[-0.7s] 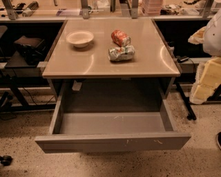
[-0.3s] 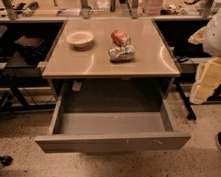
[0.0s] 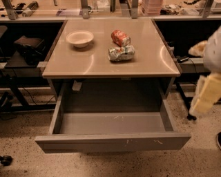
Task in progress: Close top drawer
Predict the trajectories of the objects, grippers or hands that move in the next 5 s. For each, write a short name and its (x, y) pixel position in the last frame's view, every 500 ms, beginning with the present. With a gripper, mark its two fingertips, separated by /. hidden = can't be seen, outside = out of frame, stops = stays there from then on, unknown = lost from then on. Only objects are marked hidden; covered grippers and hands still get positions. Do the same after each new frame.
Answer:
gray top drawer: (113, 116) (113, 116) (113, 116) (113, 116) (113, 116) (113, 116) (113, 116) (112, 108) (112, 104) stops
robot gripper with yellow fingers: (189, 52)/(193, 114) (196, 86)/(194, 150) (192, 121)/(189, 176) (170, 143)/(173, 176) (161, 150)/(166, 176) (159, 150)/(163, 176) (147, 142)/(152, 176) (135, 132)/(142, 176) (131, 130)/(138, 176) (133, 130)/(140, 176) (137, 129)/(140, 176)

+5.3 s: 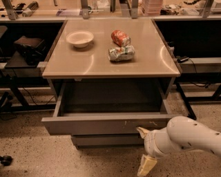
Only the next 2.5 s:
gray top drawer: (112, 103) (112, 100) (112, 95) (111, 90) stops
robot gripper with yellow fingers: (137, 128)/(140, 175) (133, 126)/(137, 170) (128, 121)/(134, 165) (116, 108)/(121, 147) (115, 106)/(119, 143) (114, 104)/(117, 139)

